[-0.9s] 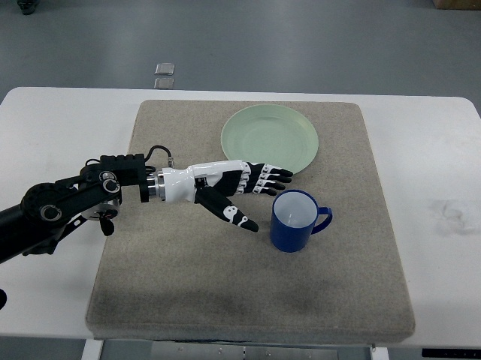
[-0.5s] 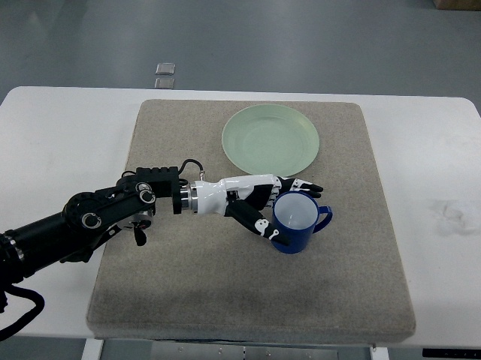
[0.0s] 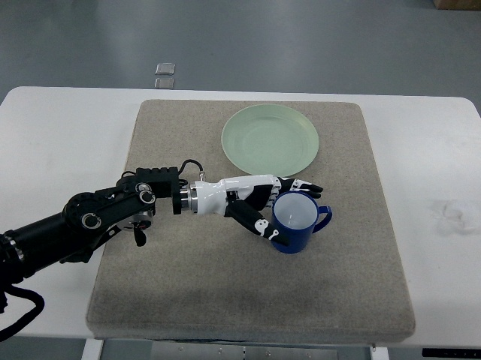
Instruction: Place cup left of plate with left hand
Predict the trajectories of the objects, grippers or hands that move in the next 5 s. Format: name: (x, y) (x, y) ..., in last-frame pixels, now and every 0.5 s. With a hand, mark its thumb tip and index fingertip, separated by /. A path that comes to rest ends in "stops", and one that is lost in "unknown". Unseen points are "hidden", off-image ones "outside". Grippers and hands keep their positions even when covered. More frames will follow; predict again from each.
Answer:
blue mug with white interior: (296, 222) (294, 224) (292, 226) (280, 207) (247, 164) (214, 120) (186, 111) (179, 114) (177, 114) (177, 117) (177, 118)
black and white robot hand: (289, 243)/(322, 189) (289, 241)/(320, 196) (290, 239)/(319, 203) (281, 217)/(304, 185) (252, 170)/(266, 137) (222, 123)/(227, 89) (198, 112)/(195, 80) (191, 115)/(185, 83) (191, 117)/(183, 83) (193, 118)/(179, 76) (172, 89)/(152, 54)

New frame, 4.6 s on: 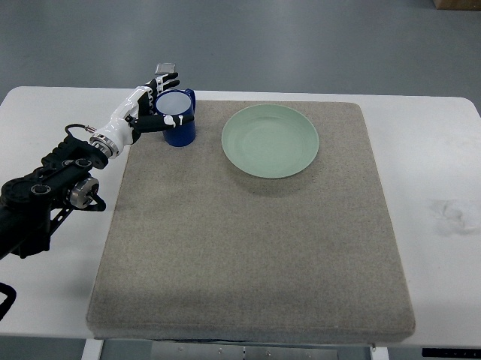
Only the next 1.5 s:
black and white robot hand: (193, 118)/(177, 74) (167, 82)/(146, 49) (142, 46)/(115, 24) (134, 32)/(106, 13)

